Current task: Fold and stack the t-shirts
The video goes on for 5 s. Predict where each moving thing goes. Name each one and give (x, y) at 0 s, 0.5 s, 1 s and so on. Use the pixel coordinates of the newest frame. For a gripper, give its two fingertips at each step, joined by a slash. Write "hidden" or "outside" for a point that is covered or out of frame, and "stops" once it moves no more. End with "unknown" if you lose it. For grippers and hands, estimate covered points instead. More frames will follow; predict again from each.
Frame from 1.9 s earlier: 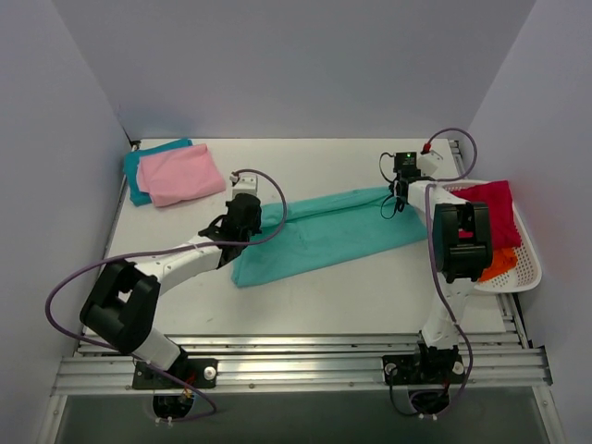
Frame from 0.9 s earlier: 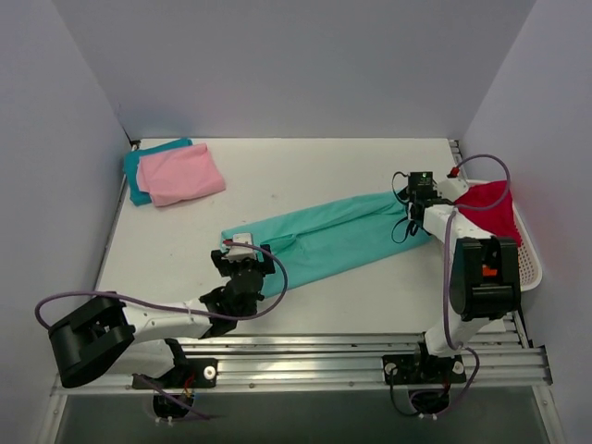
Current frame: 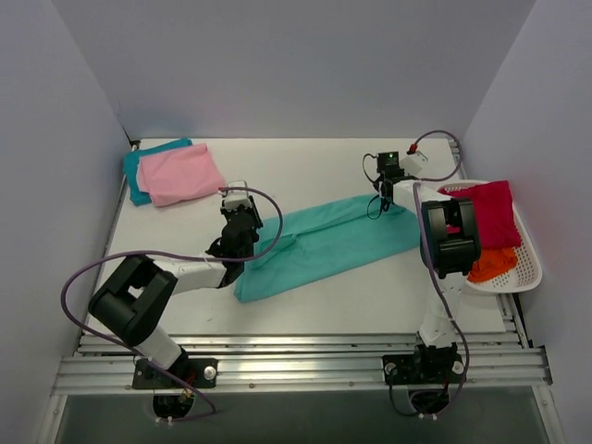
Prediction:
mint green t-shirt: (325, 244) (325, 244) (325, 244) (325, 244) (325, 244) (325, 244) (325, 244) (324, 242) (321, 226) (329, 209) (331, 206)
left gripper: (229, 213)/(255, 207) (234, 214)/(260, 209) (243, 222)/(271, 217) (267, 228)/(289, 234) (280, 243)/(304, 254) (218, 252)/(256, 233) (213, 253)/(238, 236) (232, 242)/(237, 240) (241, 193)/(247, 195) (262, 141)/(280, 158) (247, 123)/(273, 134)
right gripper: (378, 185)/(385, 191) (382, 211)/(388, 215) (368, 211)/(375, 215) (369, 211)/(375, 215) (372, 213)/(378, 217) (373, 214)/(379, 217) (373, 214)/(379, 217) (373, 213)/(379, 216) (373, 203)/(380, 207) (382, 185)/(388, 189) (373, 188)/(380, 191)

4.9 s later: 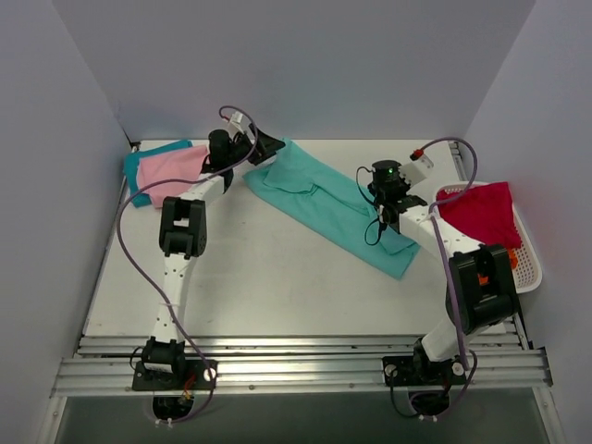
mint green t-shirt: (331, 206) (331, 206) (331, 206) (331, 206) (331, 206) (330, 206) (303, 212) (279, 224) stops
left gripper: (260, 133)/(284, 145) (205, 100)/(239, 109) (315, 219)/(336, 245) (356, 238)/(373, 264) (373, 244)/(387, 266) (373, 255)/(379, 262) (307, 273)/(311, 277) (245, 268)/(262, 288) (231, 268)/(253, 295) (236, 271)/(255, 299) (240, 271)/(259, 300)
right gripper: (373, 187)/(379, 191) (381, 191)/(394, 190) (399, 188)/(438, 170) (420, 197)/(465, 182) (423, 199)/(468, 184) (423, 201)/(469, 186) (408, 199)/(449, 182) (378, 205)/(414, 183) (329, 275)/(347, 245) (306, 303)/(317, 274) (298, 303)/(311, 274)

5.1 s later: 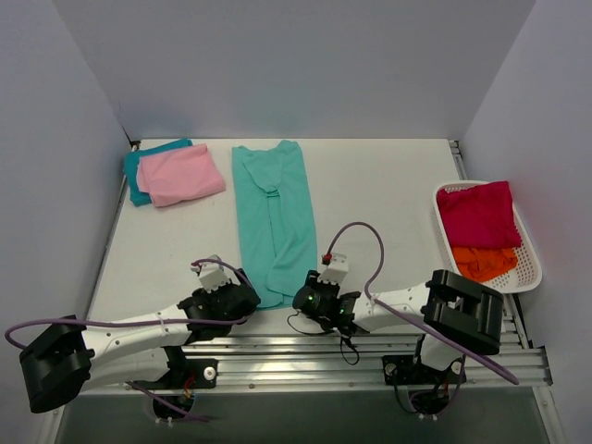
mint green t-shirt: (276, 227) (276, 227) (279, 228) (278, 228) (277, 229) (276, 224) (274, 211) (273, 205) (275, 198) stops
left gripper: (240, 271)/(259, 300) (243, 272)/(262, 299) (255, 276)/(272, 295) (259, 291)/(264, 295) (253, 295)/(258, 298) (248, 284)/(252, 287) (242, 259)/(246, 263) (246, 233)/(250, 237) (242, 196)/(249, 203) (230, 157)/(252, 180) (228, 180)/(252, 203)
right gripper: (297, 302)/(311, 274) (303, 295)/(308, 290) (304, 296)/(309, 291) (305, 296)/(309, 292) (305, 297)/(310, 292) (305, 281)/(309, 277) (296, 251)/(300, 247) (292, 224)/(296, 220) (290, 188)/(296, 180) (290, 177)/(303, 151) (311, 195)/(327, 169)

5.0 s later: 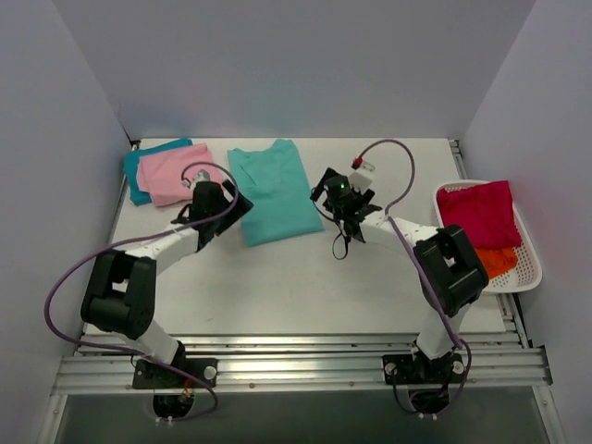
mint green t-shirt: (275, 194) (274, 193) (274, 192) (274, 191) (273, 191) (274, 193) (275, 200) (277, 208) (278, 212) (277, 208) (277, 196)
left gripper: (228, 182)/(252, 205) (241, 214)/(267, 234) (241, 210)/(269, 225) (240, 211)/(266, 225) (243, 215)/(263, 226) (253, 235)/(256, 238) (248, 246)/(251, 249) (242, 245)/(246, 248) (239, 238)/(243, 242) (240, 219)/(244, 222) (243, 195)/(247, 198)
right gripper: (313, 197)/(329, 170) (311, 228)/(327, 201) (307, 222)/(323, 195) (309, 223)/(324, 199) (311, 227)/(317, 220) (313, 231)/(316, 227) (314, 236)/(318, 232) (313, 235)/(317, 232) (309, 228)/(313, 225) (304, 212)/(307, 209) (306, 196)/(309, 193)

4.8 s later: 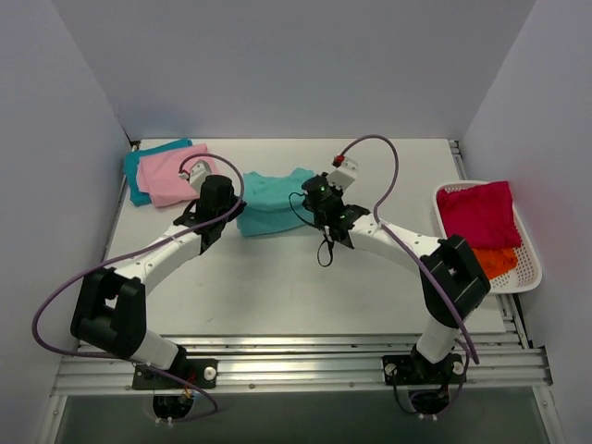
mint green t-shirt: (276, 202) (278, 188) (280, 186) (282, 184) (284, 191) (286, 195) (286, 191) (286, 188) (286, 187) (293, 183) (289, 173)
left gripper: (240, 203)/(244, 205) (247, 182)/(251, 185) (247, 176)/(251, 179) (244, 176)/(248, 179) (246, 175)/(250, 178) (248, 167)/(254, 171) (235, 151)/(249, 165) (222, 136)/(244, 158) (236, 150)/(256, 177) (255, 167)/(266, 182) (258, 162)/(262, 166)
right gripper: (304, 203)/(308, 199) (308, 186)/(312, 182) (307, 181)/(311, 177) (314, 188)/(317, 184) (315, 188)/(319, 184) (315, 179)/(320, 174) (321, 167)/(336, 153) (328, 155)/(353, 132) (356, 149)/(392, 127) (391, 155)/(432, 138) (414, 162)/(457, 147)

